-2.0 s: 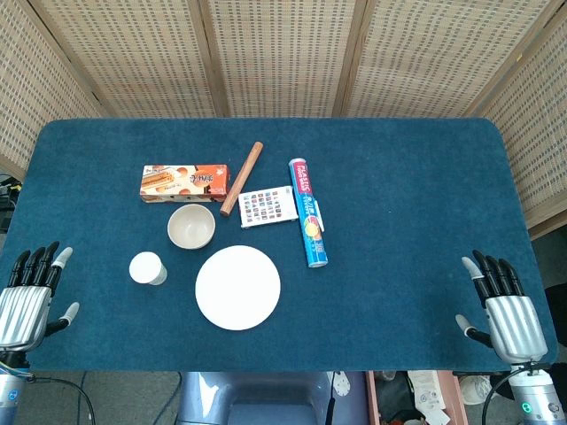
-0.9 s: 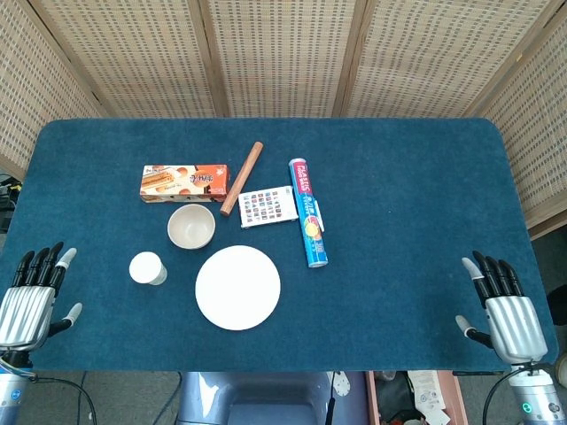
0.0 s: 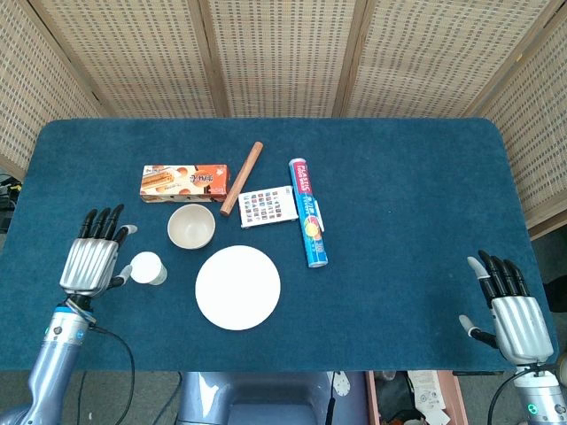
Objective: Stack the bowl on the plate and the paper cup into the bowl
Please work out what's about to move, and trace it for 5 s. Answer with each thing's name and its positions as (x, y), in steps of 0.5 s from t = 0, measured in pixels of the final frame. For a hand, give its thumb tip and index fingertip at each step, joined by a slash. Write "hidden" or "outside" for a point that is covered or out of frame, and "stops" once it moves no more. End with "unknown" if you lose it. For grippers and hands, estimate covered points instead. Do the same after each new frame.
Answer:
beige bowl: (191, 227) (191, 227) (191, 227) (191, 227) (191, 227) (190, 225) (192, 222) (205, 230) (225, 254) (233, 277) (232, 277)
left robot hand: (130, 267)/(136, 228) (171, 254)/(175, 222) (183, 258)/(189, 230) (186, 254)/(191, 233) (185, 249)/(190, 232) (183, 247)/(188, 230) (183, 243)/(188, 227) (193, 252)/(199, 236) (208, 276)/(216, 261) (216, 297)/(225, 283) (217, 297)/(226, 284)
right robot hand: (462, 317)/(470, 259) (463, 316)/(473, 257) (469, 314)/(480, 255) (468, 314)/(481, 255) (467, 315)/(480, 255) (467, 315)/(478, 256) (466, 315)/(479, 256) (467, 315)/(480, 256) stops

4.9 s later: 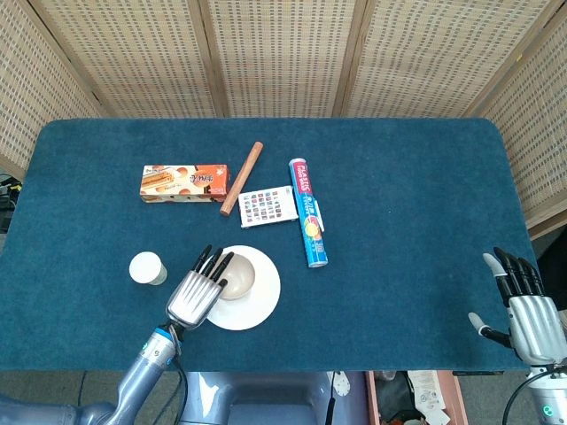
white paper cup: (148, 268) (148, 268) (148, 268) (148, 268) (148, 268) (148, 268) (148, 268) (149, 267) (156, 263) (189, 264) (217, 273)
left robot hand: (216, 297)/(225, 283) (221, 301)/(230, 286) (216, 303)/(227, 286) (193, 305)/(208, 276) (147, 296)/(155, 266) (126, 300)/(134, 272) (134, 289)/(140, 264) (140, 284)/(147, 264) (146, 280)/(153, 259) (178, 281)/(187, 260) (204, 289)/(216, 268)

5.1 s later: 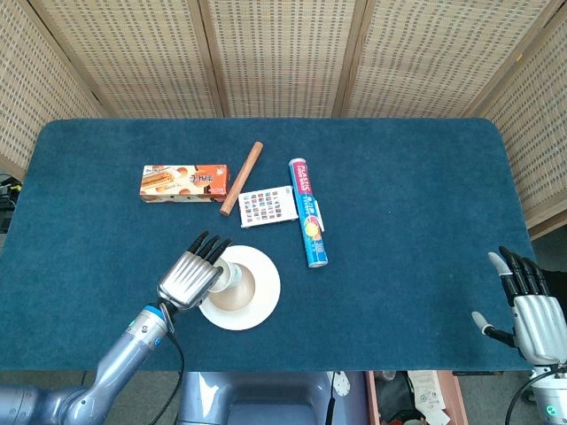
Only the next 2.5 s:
white paper cup: (221, 275) (221, 282) (224, 282) (234, 284) (229, 284) (229, 284)
left robot hand: (209, 290)/(221, 270) (213, 294)/(224, 278) (219, 294)/(230, 278) (223, 293)/(235, 275) (210, 290)/(221, 267) (169, 279)/(183, 248)

